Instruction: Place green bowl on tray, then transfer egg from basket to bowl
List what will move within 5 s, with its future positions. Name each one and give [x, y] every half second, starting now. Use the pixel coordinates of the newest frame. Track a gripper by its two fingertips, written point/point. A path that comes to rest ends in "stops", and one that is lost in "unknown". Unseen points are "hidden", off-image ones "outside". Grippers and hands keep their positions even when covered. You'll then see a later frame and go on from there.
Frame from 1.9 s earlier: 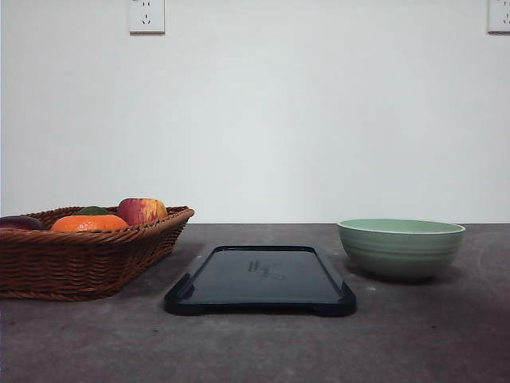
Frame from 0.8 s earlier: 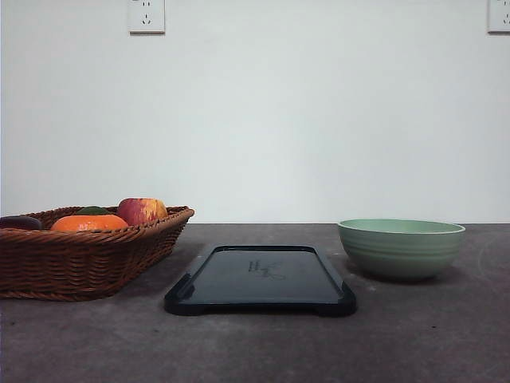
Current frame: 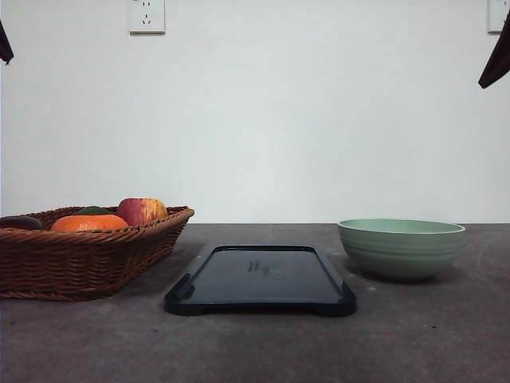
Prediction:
green ribbed bowl: [401, 249] [401, 249] [401, 249] [401, 249] [396, 228] [347, 184] [287, 206] [271, 227] [258, 244] stops
robot's left gripper: outside/[1, 65] outside/[3, 63] outside/[4, 62] outside/[4, 62] outside/[4, 62] outside/[4, 62] outside/[4, 62] outside/[3, 63] outside/[3, 63] outside/[4, 64] [23, 130]/[61, 116]
robot's right gripper: [483, 91]/outside [457, 114]/[485, 126] [443, 186]/[470, 196] [440, 233]/[464, 241] [457, 241]/[457, 241] [383, 161]/[383, 161] [315, 209]/[315, 209] [295, 225]/[299, 226] [299, 205]/[312, 208] [331, 171]/[344, 173] [378, 149]/[393, 152]

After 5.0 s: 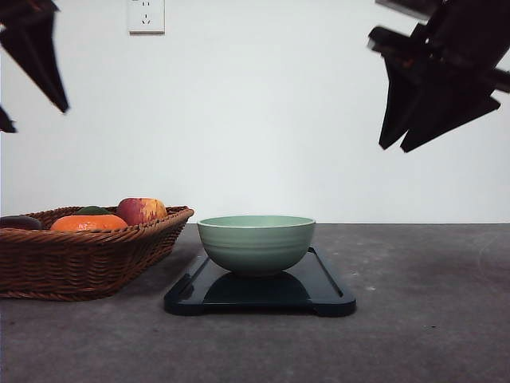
brown egg: hidden hidden hidden hidden hidden hidden [95, 180] [153, 153] [205, 147] [233, 176] [244, 215]
robot's left gripper: [26, 131]/[64, 117] [72, 164]/[106, 157] [72, 216]/[106, 213] [78, 225]/[110, 222] [82, 249]/[114, 246] [92, 252]/[102, 251] [93, 206]/[104, 205] [146, 157]/[157, 155] [213, 142]/[229, 137] [233, 182]/[250, 179] [242, 221]/[259, 219]
robot's right gripper: [379, 148]/[393, 150] [382, 147]/[396, 150] [374, 137]/[388, 140] stops

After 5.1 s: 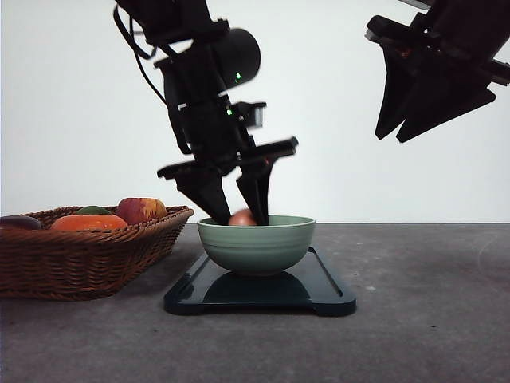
brown egg: [245, 226] [255, 232] hidden hidden hidden hidden hidden hidden hidden hidden hidden
robot's left gripper: [246, 235]/[263, 233] [258, 243]/[275, 241] [251, 256]/[281, 254] [251, 159]/[279, 152] [196, 79]/[225, 68] [51, 113]/[84, 105] outside/[10, 130] outside outside outside outside
robot's right gripper: [375, 138]/[389, 141] [375, 138]/[389, 141] [378, 142]/[392, 145] [379, 143]/[393, 146] [379, 143]/[393, 146] [401, 140]/[416, 142] [441, 123]/[457, 126] [444, 123]/[445, 123] [440, 117]/[441, 118] stops

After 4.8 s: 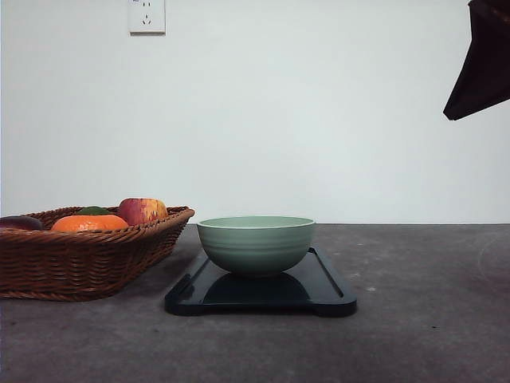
robot's right gripper: [440, 117]/[441, 117] [440, 117]/[441, 117] [502, 118]/[502, 118] outside stops

